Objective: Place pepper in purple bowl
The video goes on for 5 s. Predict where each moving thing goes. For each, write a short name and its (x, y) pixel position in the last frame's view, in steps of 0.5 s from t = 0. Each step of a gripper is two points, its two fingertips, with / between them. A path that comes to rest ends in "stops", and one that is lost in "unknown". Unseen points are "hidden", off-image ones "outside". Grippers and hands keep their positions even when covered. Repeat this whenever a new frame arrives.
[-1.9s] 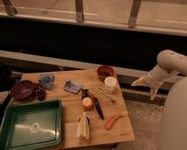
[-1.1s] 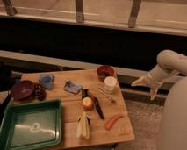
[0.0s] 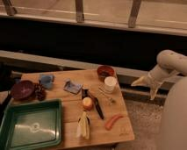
orange-red chili pepper: (113, 121) (113, 121) (113, 121) (113, 121) (113, 121) (113, 121) (113, 121) (113, 121) (112, 120) (112, 121) (115, 111)
robot's right gripper: (135, 86)/(153, 99) (135, 86)/(153, 99) (128, 93)/(146, 105) (119, 102)/(138, 115) (110, 105)/(127, 117) (109, 104)/(126, 117) (106, 110)/(124, 120) (106, 113)/(124, 123) (111, 117)/(119, 122) (115, 119)/(116, 120) (117, 113)/(118, 114)

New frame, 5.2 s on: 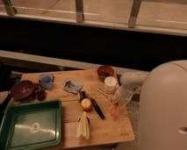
orange-red chili pepper: (116, 105) (114, 88) (103, 77) (92, 71) (90, 71) (77, 73) (55, 77) (42, 77) (39, 78) (37, 80) (29, 80)
robot's right gripper: (118, 106)/(119, 107) (117, 88)/(118, 89) (107, 75)/(108, 76) (96, 70)/(97, 70) (96, 69)/(97, 70) (80, 71)/(81, 71) (60, 73)/(61, 74) (43, 74)/(45, 74) (44, 74)/(45, 74) (42, 75)/(43, 76) (30, 76)/(31, 77)

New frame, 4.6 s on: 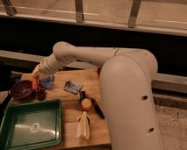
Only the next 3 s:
orange-red chili pepper: (36, 80) (27, 80) (17, 80) (15, 80) (16, 80) (18, 82) (22, 86)
robot's right gripper: (40, 76)/(41, 77) (28, 76)/(29, 77) (19, 76)/(21, 77) (18, 76)/(20, 77) (17, 76)/(21, 77) (10, 75)/(27, 78) (9, 74)/(30, 77)

